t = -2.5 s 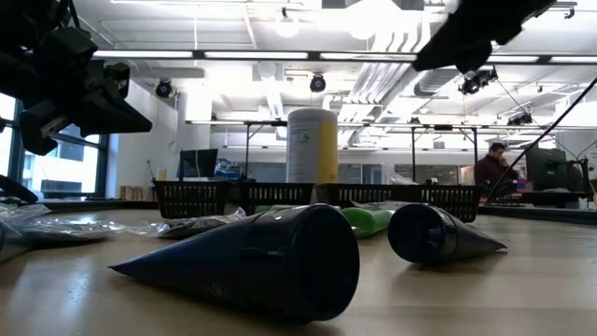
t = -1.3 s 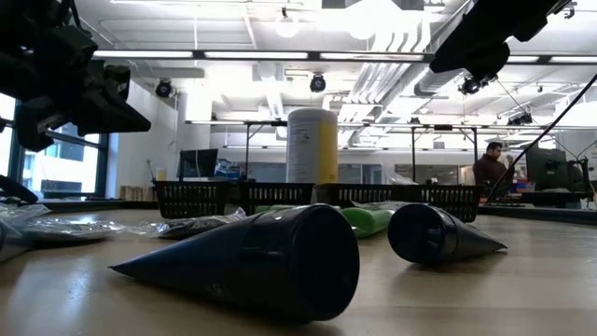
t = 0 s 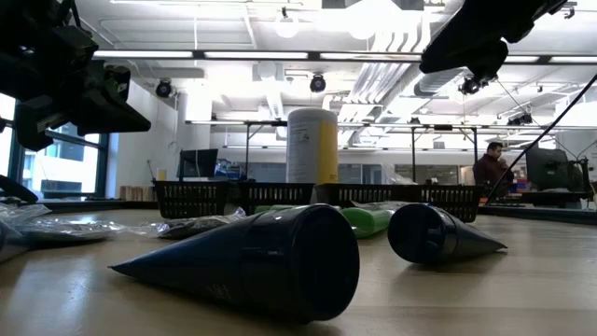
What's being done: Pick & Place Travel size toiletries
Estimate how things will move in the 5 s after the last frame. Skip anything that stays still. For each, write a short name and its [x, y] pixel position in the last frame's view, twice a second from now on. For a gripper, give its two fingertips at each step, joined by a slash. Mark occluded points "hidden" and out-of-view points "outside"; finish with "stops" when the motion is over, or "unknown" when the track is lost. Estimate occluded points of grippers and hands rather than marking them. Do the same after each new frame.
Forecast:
robot's right gripper: [422, 59]/[421, 67] [415, 44]/[413, 53] outside [425, 27]/[425, 27] [437, 158]/[437, 158] [441, 191]/[439, 189] [456, 202]/[440, 188] [441, 188]/[426, 181] [448, 206]/[436, 194] [442, 232]/[430, 210] [433, 229]/[421, 208]

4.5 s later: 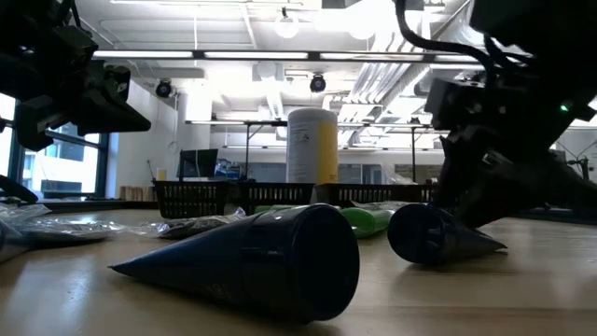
clear bag of cotton swabs: [407, 216] [408, 216] [413, 217] [416, 216] [408, 182] [397, 112] [404, 107] [426, 143] [432, 170] [433, 178] [432, 184]
robot's right gripper: [442, 232]/[430, 210] [433, 229]/[421, 208] [419, 222]/[417, 219] [420, 214]/[420, 214] [409, 149]/[409, 149] [404, 64]/[404, 64] [409, 67]/[409, 67] [428, 111]/[428, 111] [428, 148]/[428, 148] [427, 153]/[427, 153] [422, 155]/[431, 152]

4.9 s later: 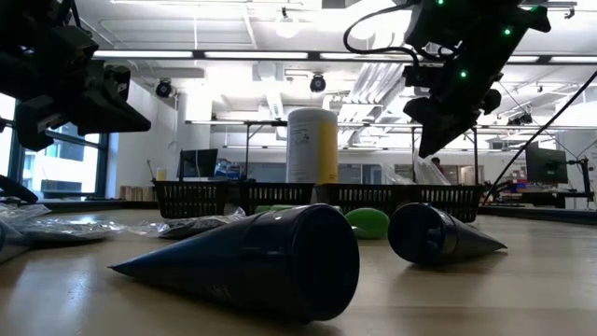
robot's right gripper: [423, 156]/[431, 153] [423, 146]/[429, 144] [421, 117]/[426, 117] [407, 75]/[410, 77] [402, 61]/[405, 64] [399, 57]/[402, 60] [390, 30]/[391, 34] [390, 27]/[391, 32] [400, 30]/[400, 35] [404, 37]/[402, 43] [407, 19]/[404, 28]

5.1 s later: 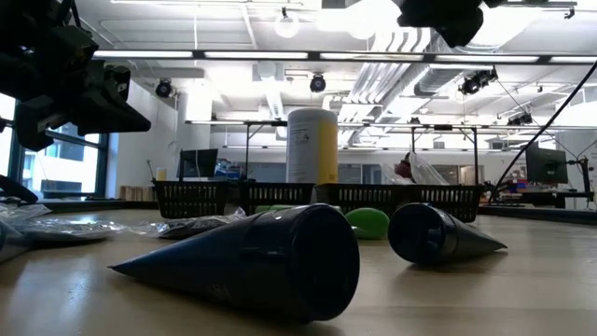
robot's right gripper: [397, 12]/[395, 21] [384, 65]/[381, 70] [374, 157]/[369, 158] [370, 158]/[364, 158] [366, 145]/[358, 144] [366, 151]/[353, 147] [391, 198]/[362, 191] [412, 209]/[379, 206] [380, 211]/[353, 205] [381, 211]/[355, 206] [399, 228]/[360, 220]

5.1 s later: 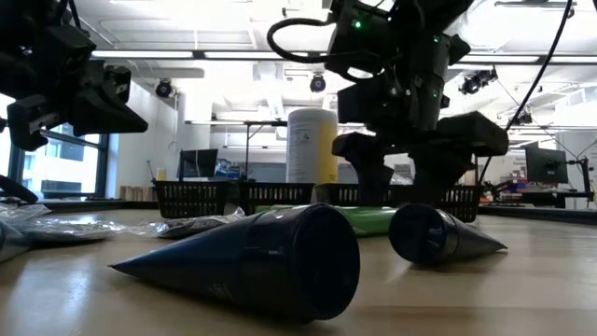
green travel bottle: [360, 221] [360, 221] [360, 220] [359, 220] [358, 220] [357, 220] [340, 192] [310, 136] [289, 113] [296, 160] [298, 181]
robot's right gripper: [406, 230]/[367, 222] [400, 230]/[368, 221] [404, 231]/[372, 222] [400, 229]/[376, 224] [394, 228]/[380, 224] [392, 228]/[380, 225] [383, 206]/[374, 204] [341, 145]/[337, 142] [319, 121]/[318, 118] [324, 162]/[321, 156] [316, 166]/[310, 157]

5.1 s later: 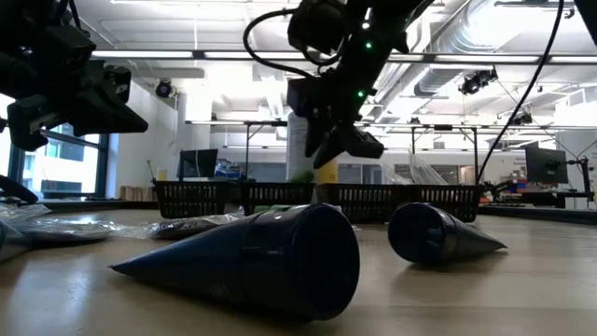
robot's left gripper: [142, 131]/[142, 131] [142, 131]/[142, 131] [142, 131]/[141, 131] [142, 131]/[141, 132] [141, 131]/[141, 131] [143, 127]/[143, 127] [149, 113]/[149, 113] [153, 90]/[153, 90] [172, 107]/[172, 107] [187, 92]/[187, 92] [206, 93]/[206, 93]
robot's right gripper: [317, 166]/[310, 156] [313, 142]/[310, 133] [304, 115]/[304, 115] [303, 123]/[303, 123] [336, 83]/[336, 83] [379, 60]/[379, 60] [408, 66]/[408, 66] [421, 69]/[421, 69] [421, 68]/[421, 68] [418, 72]/[418, 72] [418, 72]/[418, 72]

